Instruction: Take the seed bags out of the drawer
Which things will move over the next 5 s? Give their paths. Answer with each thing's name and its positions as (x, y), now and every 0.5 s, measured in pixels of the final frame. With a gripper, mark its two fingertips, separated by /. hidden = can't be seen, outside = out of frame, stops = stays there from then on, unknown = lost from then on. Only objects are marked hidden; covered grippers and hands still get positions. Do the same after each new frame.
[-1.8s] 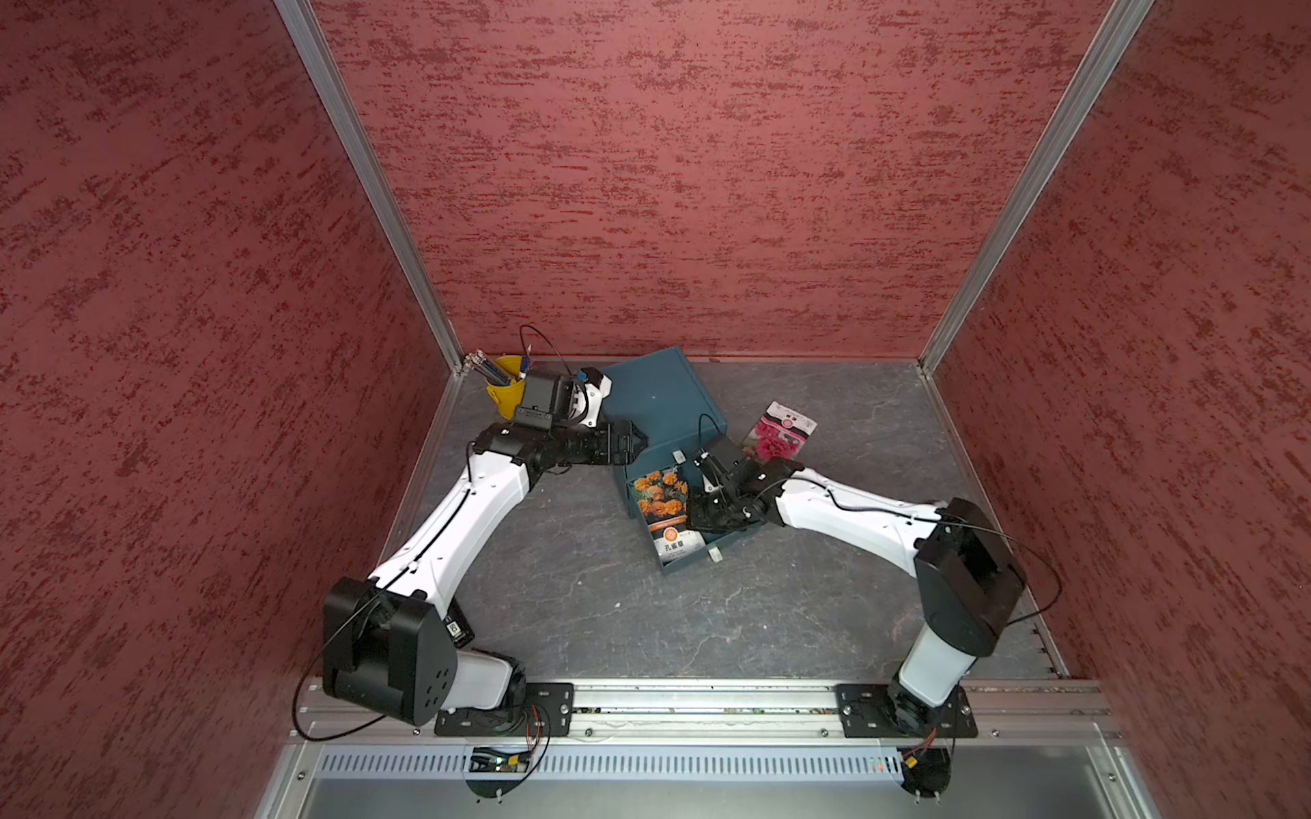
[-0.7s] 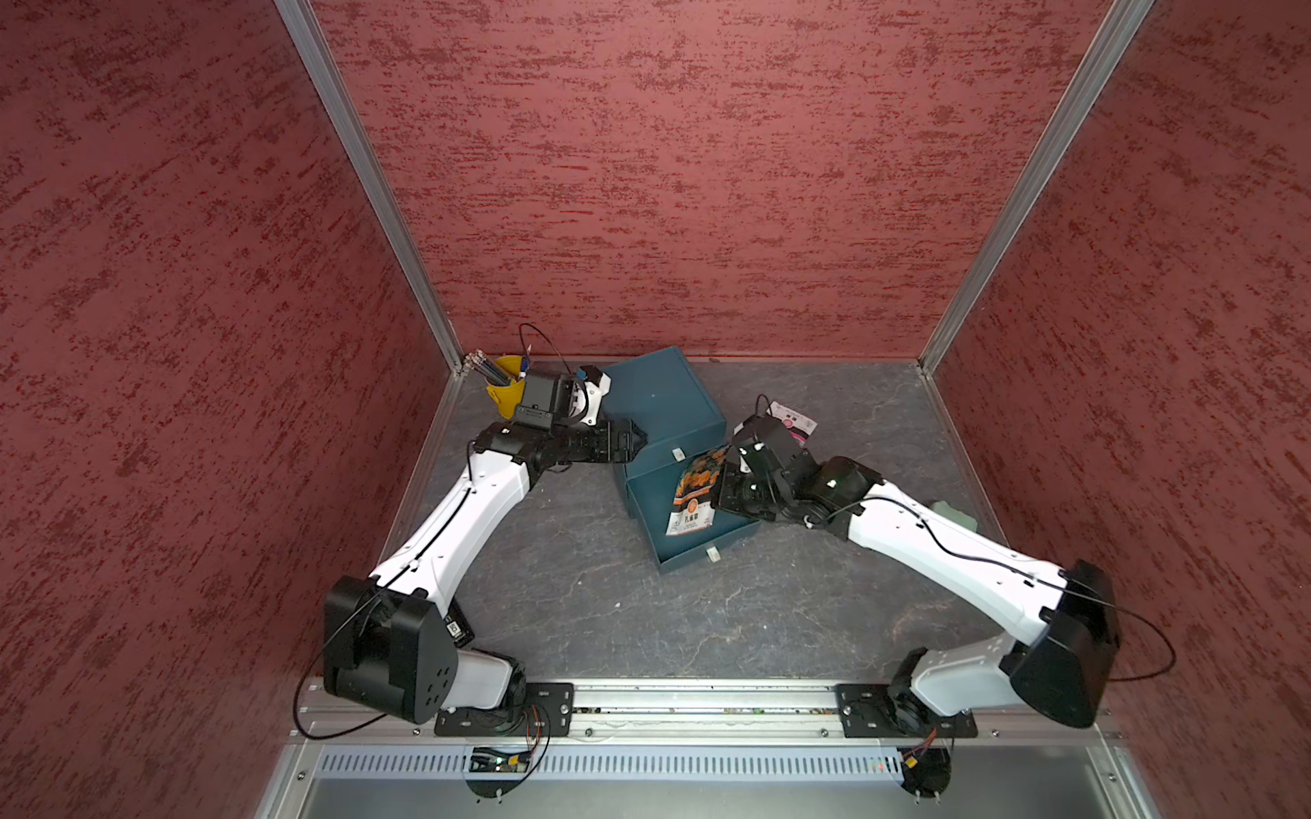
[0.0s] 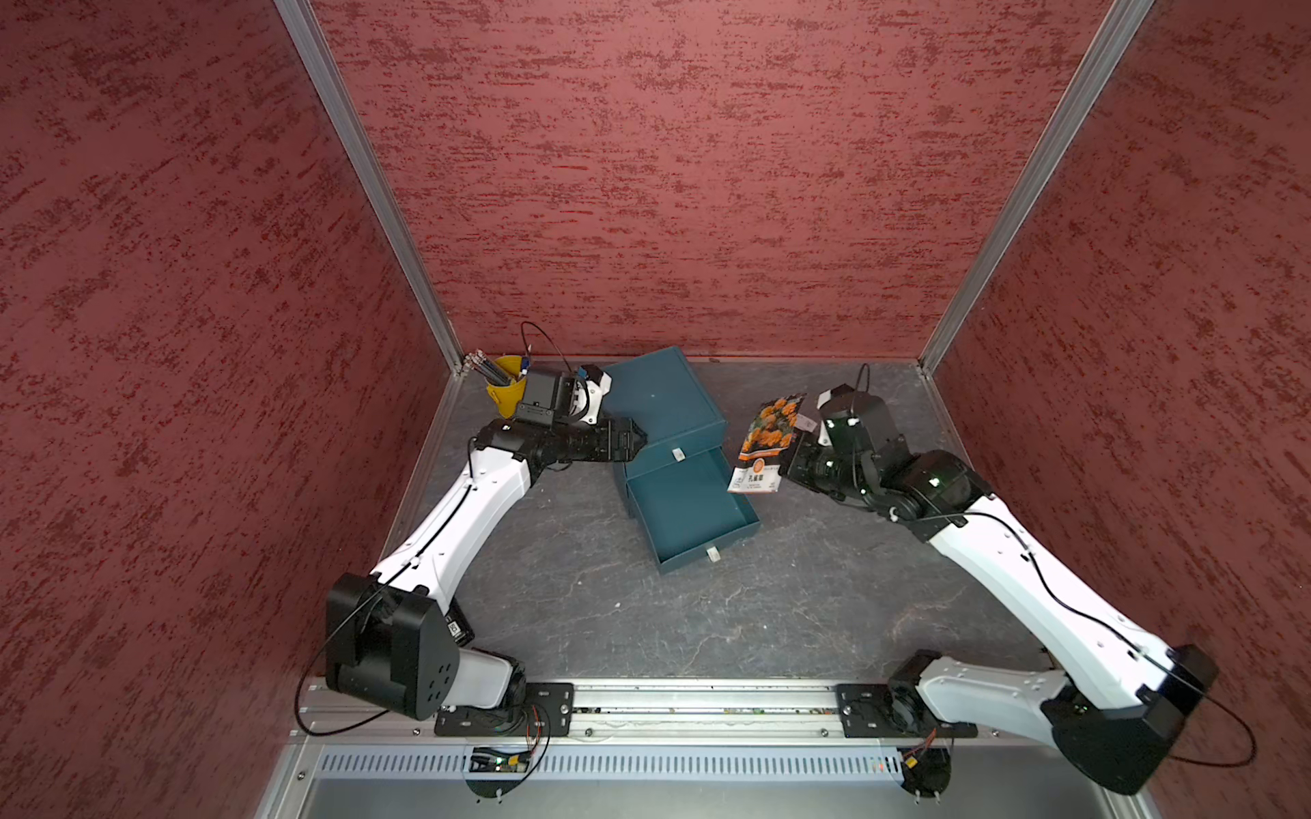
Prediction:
orange flower seed bag: (766, 444) (838, 416) (831, 464) (826, 482) stops
teal drawer: (690, 508) (690, 508) (690, 508) (690, 508) (690, 508) (690, 508) (690, 508) (690, 508) (684, 491) (672, 466) (665, 451)
right gripper: (783, 455)/(780, 463) (844, 424)/(842, 432) (842, 464)/(840, 470) (844, 474)/(841, 482) (827, 483)/(824, 496) (781, 508)/(780, 527) (720, 561)/(726, 583) (689, 566)/(698, 589) (676, 543)/(686, 567) (661, 514)/(671, 536) (649, 496)/(658, 519)

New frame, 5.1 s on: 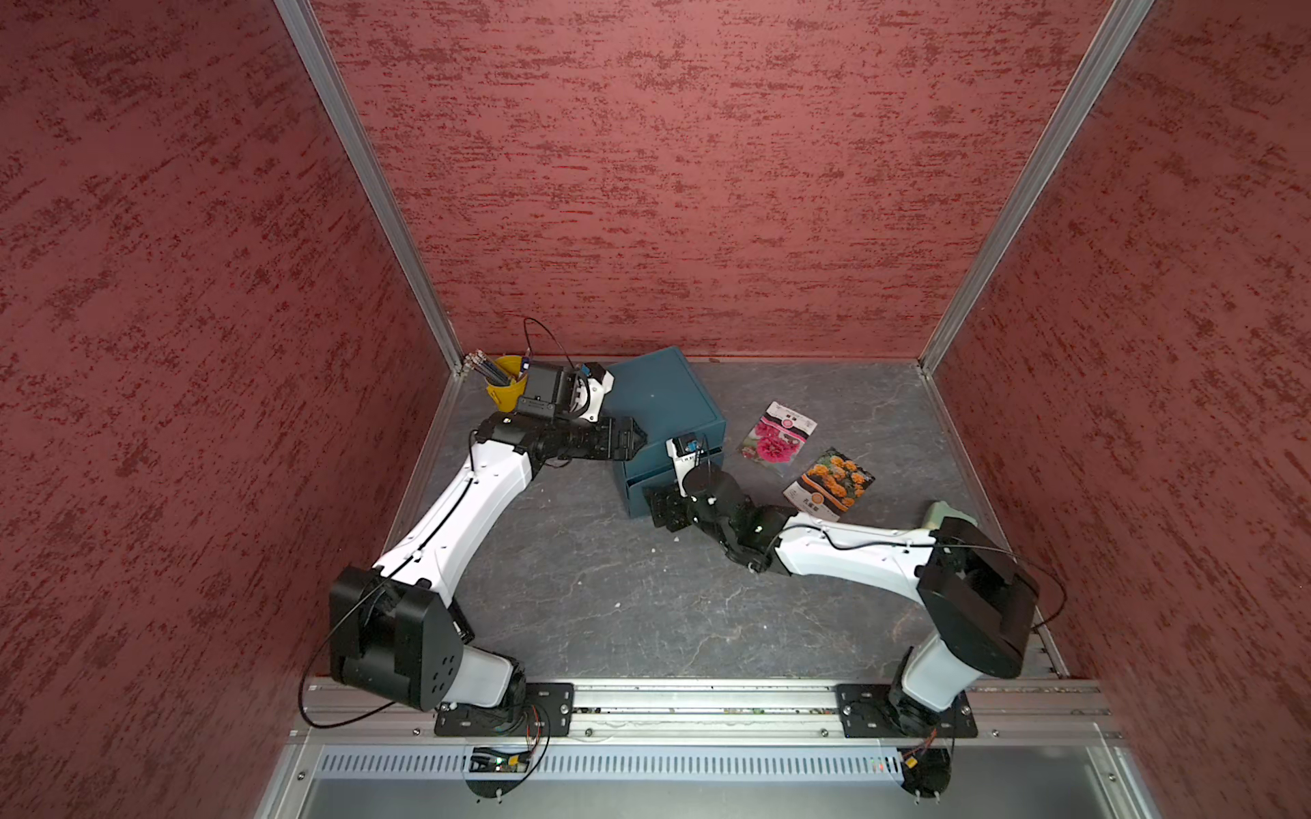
orange flower seed bag: hidden hidden hidden hidden hidden hidden hidden hidden (660, 481) (670, 500) (678, 516)
teal drawer: (662, 467) (662, 467) (662, 467) (662, 467) (662, 467) (662, 467) (662, 467) (662, 467) (666, 473) (676, 498) (686, 516)
right gripper: (647, 493)/(655, 516) (643, 489)/(651, 512) (668, 510)/(674, 531) (680, 516)/(686, 534) (674, 503)/(680, 517) (673, 500)/(678, 507) (674, 499)/(678, 503) (674, 496)/(678, 500) (678, 504)/(682, 508) (690, 532)/(694, 536) (703, 555)/(707, 561)

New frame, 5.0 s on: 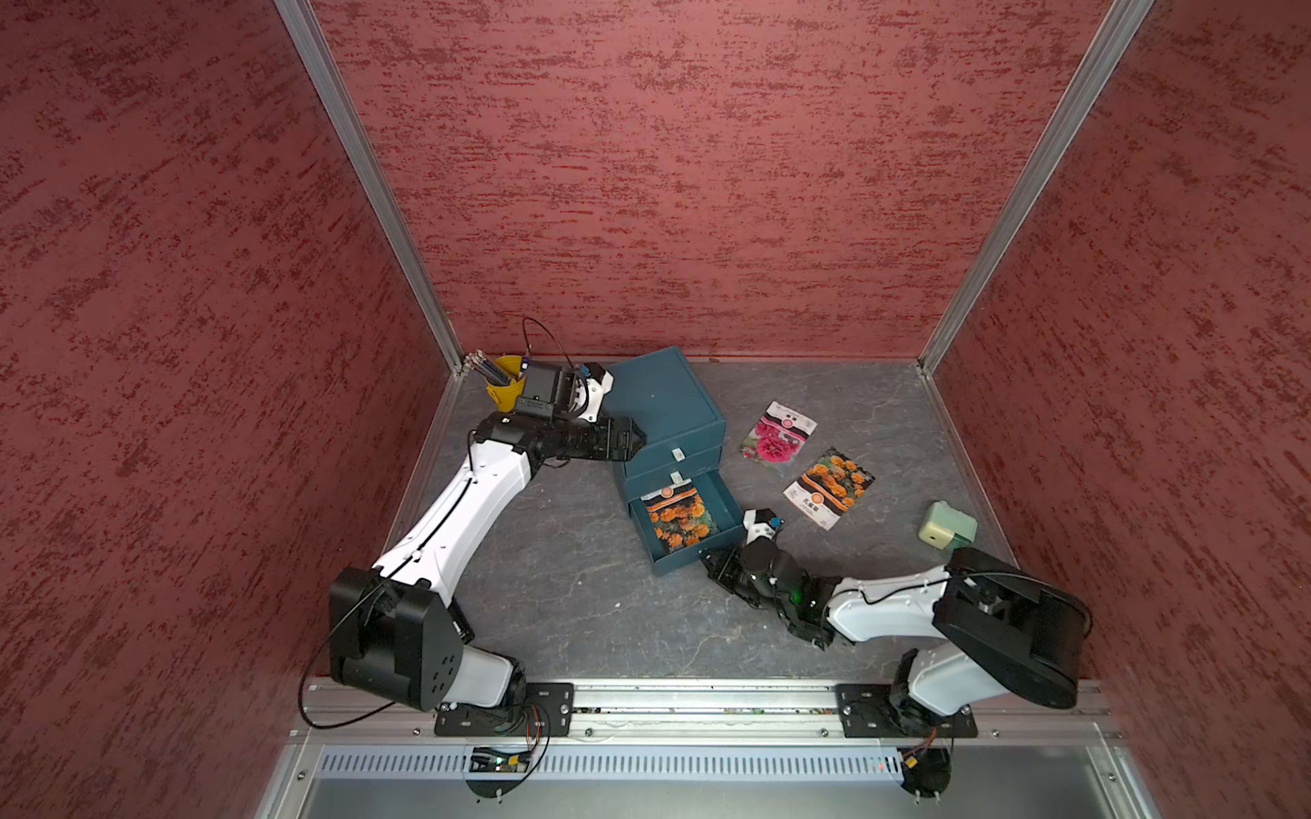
right gripper: (703, 555)/(707, 561) (701, 549)/(704, 560) (699, 544)/(702, 559) (697, 535)/(699, 553) (693, 520)/(696, 539) stops

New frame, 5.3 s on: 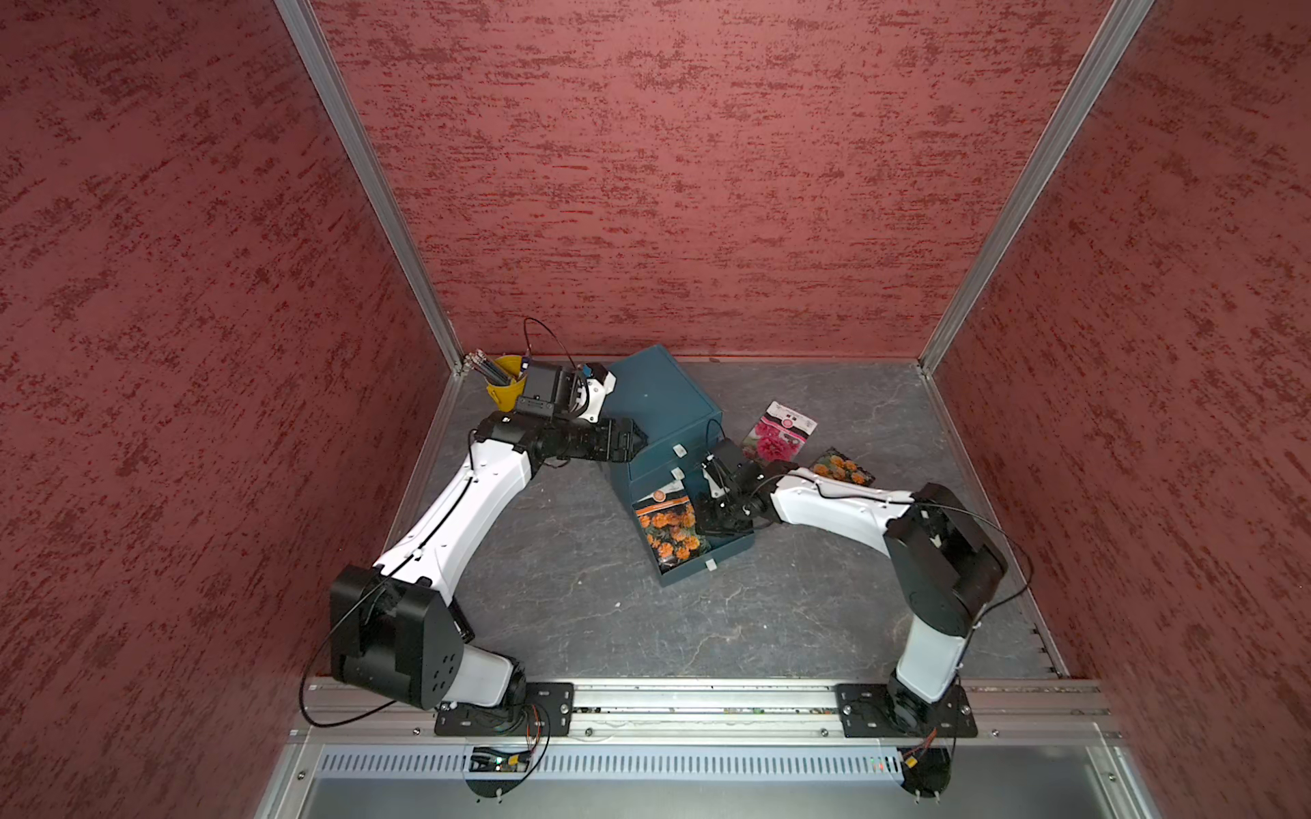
right gripper: (694, 512)/(699, 526) (703, 495)/(703, 514) (694, 502)/(697, 520) (683, 507)/(689, 525) (675, 509)/(681, 527) (668, 510)/(675, 528) (664, 511)/(671, 528) (668, 515)/(671, 527) (677, 519)/(679, 528) (690, 510)/(692, 519) (700, 504)/(702, 512)

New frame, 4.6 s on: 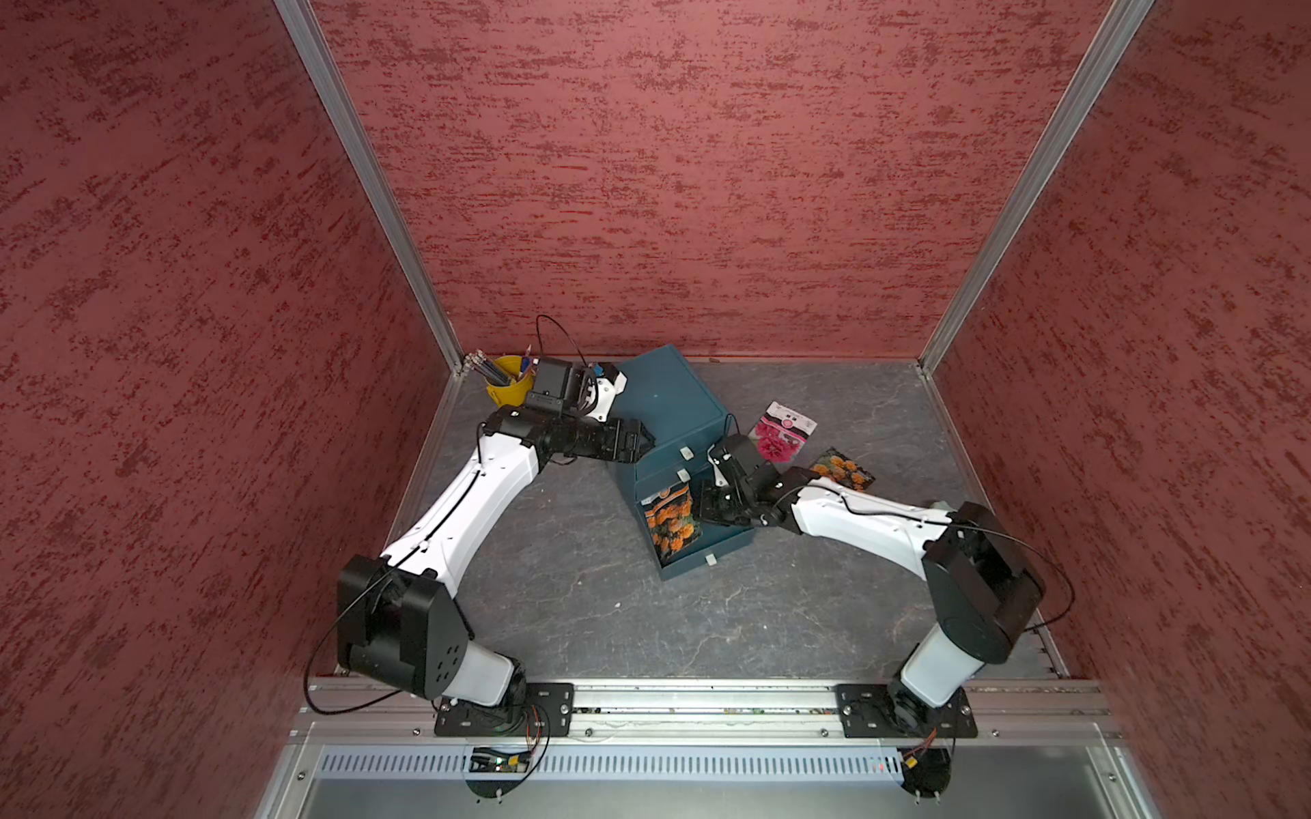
orange flower seed bag: (672, 520) (678, 518) (685, 516) (694, 514) (713, 514) (754, 523) (796, 537) (801, 568) (793, 580) stops
right gripper: (692, 508)/(694, 516) (701, 503)/(703, 511) (710, 499)/(712, 507) (720, 495)/(722, 503) (739, 496)/(742, 504) (781, 508)/(782, 516) (823, 524)/(823, 532) (827, 551)/(827, 559) (825, 568)/(824, 577) (813, 568)/(810, 584) (759, 563)/(761, 588)

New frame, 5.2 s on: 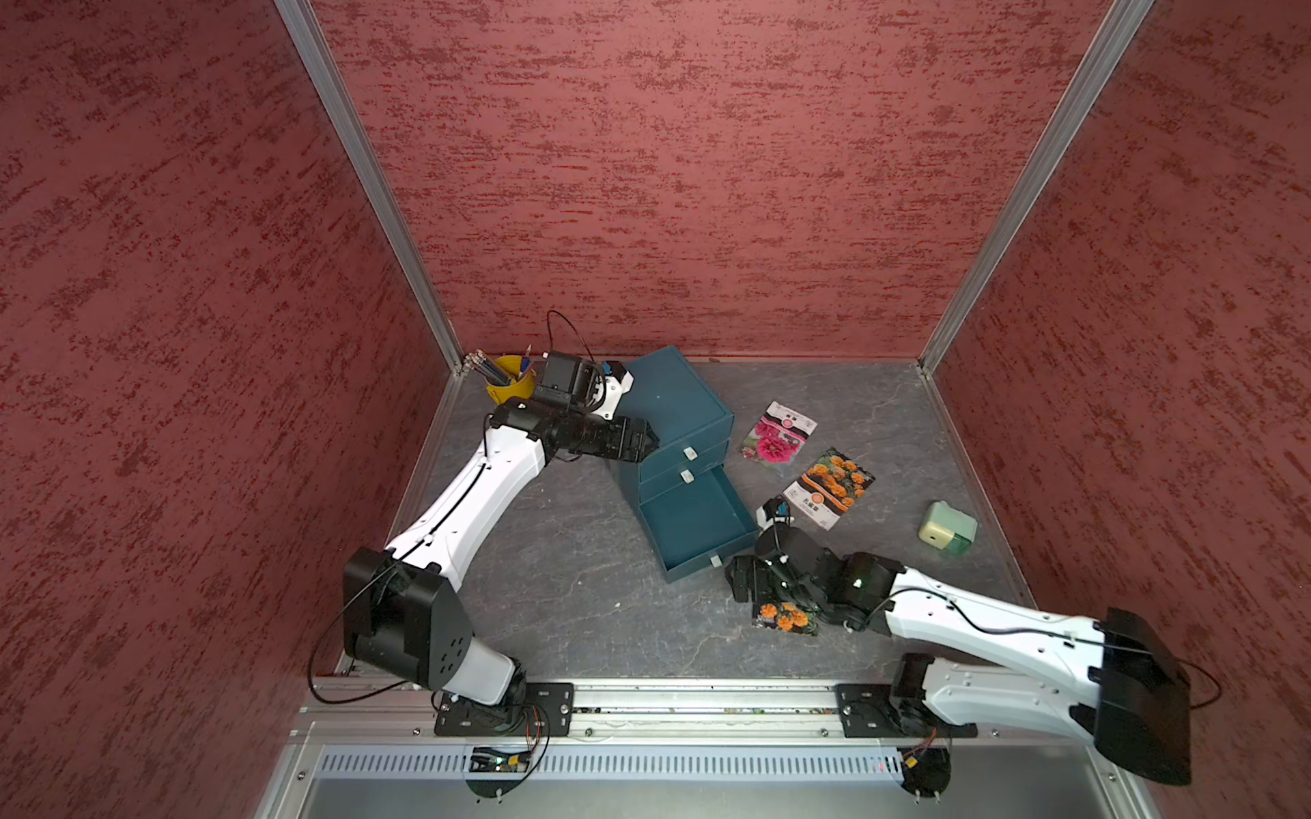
teal drawer: (694, 520) (694, 518) (689, 507) (686, 502) (686, 502) (684, 498) (673, 480) (670, 473) stops
left gripper: (658, 436)/(658, 446) (658, 436)/(658, 446) (658, 436)/(658, 446) (658, 436)/(658, 446) (658, 436)/(658, 446) (658, 436)/(658, 446) (658, 436)/(658, 446) (658, 436)/(658, 446) (658, 436)/(658, 446) (654, 432)/(654, 444) (619, 448)/(617, 469)
right gripper: (727, 567)/(733, 594) (700, 564)/(706, 588) (686, 549)/(692, 573) (686, 539)/(693, 563) (699, 551)/(711, 573) (691, 547)/(701, 567) (675, 516)/(683, 538) (668, 510)/(676, 533) (664, 506)/(672, 529) (698, 494)/(700, 519) (760, 504)/(762, 532)

